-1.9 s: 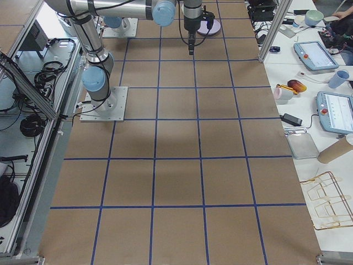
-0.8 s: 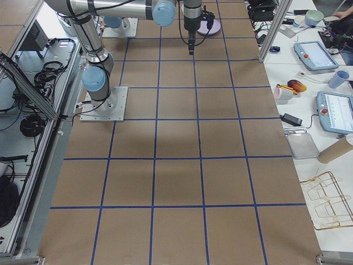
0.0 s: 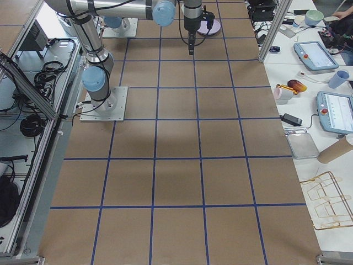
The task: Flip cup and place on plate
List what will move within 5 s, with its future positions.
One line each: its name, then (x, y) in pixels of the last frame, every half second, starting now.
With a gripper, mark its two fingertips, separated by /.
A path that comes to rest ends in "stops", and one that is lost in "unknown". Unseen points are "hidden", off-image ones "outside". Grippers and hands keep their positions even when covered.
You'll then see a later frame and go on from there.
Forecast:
robot's left gripper: outside outside outside outside outside outside outside outside outside outside (184, 0)/outside

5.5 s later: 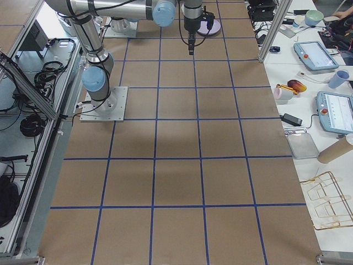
robot's left gripper: (181, 3)/outside (182, 5)/(183, 0) (182, 7)/(183, 2) (182, 9)/(183, 3) (183, 10)/(183, 4) (182, 11)/(183, 4) (182, 12)/(183, 5) (182, 12)/(183, 7) (183, 11)/(183, 9) stops

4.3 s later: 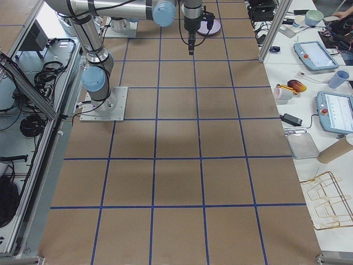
light blue cup: hidden hidden hidden hidden hidden hidden hidden (209, 3) (210, 6) (211, 8) (212, 11)
robot's left gripper: (183, 11)/(183, 9) (183, 10)/(183, 9) (183, 8)/(184, 7) (185, 5)/(185, 5) (186, 5)/(186, 5) (186, 6)/(186, 6) (192, 5)/(192, 5) (199, 7)/(198, 7) (200, 12)/(200, 12) (202, 15)/(202, 16) (202, 18)/(202, 19)

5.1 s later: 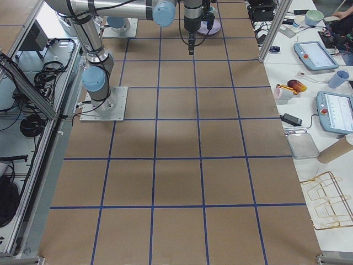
light blue cup: (212, 12) (209, 17) (207, 22) (205, 25) stops
robot's left gripper: (202, 19)/(202, 20) (202, 22)/(201, 23) (202, 24)/(202, 25) (202, 24)/(200, 26) (203, 21)/(199, 27) (203, 18)/(199, 25) (203, 12)/(198, 19) (201, 2)/(197, 9) outside outside outside

